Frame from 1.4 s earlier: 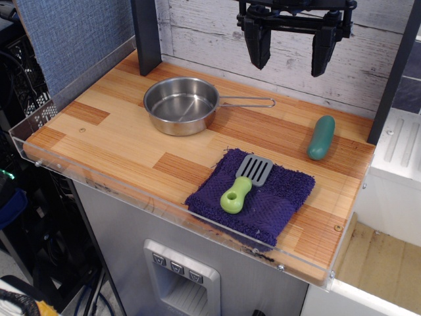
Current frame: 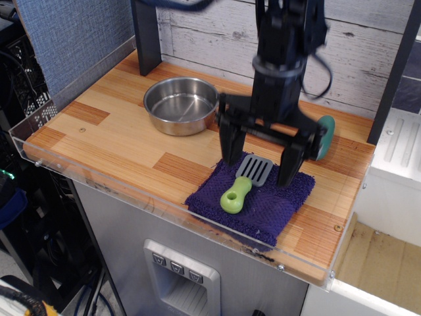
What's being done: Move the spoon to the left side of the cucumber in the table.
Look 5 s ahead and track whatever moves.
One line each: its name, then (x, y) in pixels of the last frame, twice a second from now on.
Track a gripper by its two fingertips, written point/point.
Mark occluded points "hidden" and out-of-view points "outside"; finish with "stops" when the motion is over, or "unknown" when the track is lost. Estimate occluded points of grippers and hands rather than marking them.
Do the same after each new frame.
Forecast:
grey spatula with green handle: (246, 183) (246, 183) (246, 183) (246, 183) (247, 186) (263, 146) (280, 138) (284, 132) stops
black robot gripper: (230, 165)/(283, 186) (229, 178)/(276, 199) (231, 180)/(278, 203) (226, 190)/(267, 210) (231, 193)/(254, 204) (248, 154)/(270, 165) (266, 145)/(286, 153) (268, 139)/(290, 147) (258, 141)/(298, 156) (262, 97)/(308, 112) (259, 93)/(309, 106)

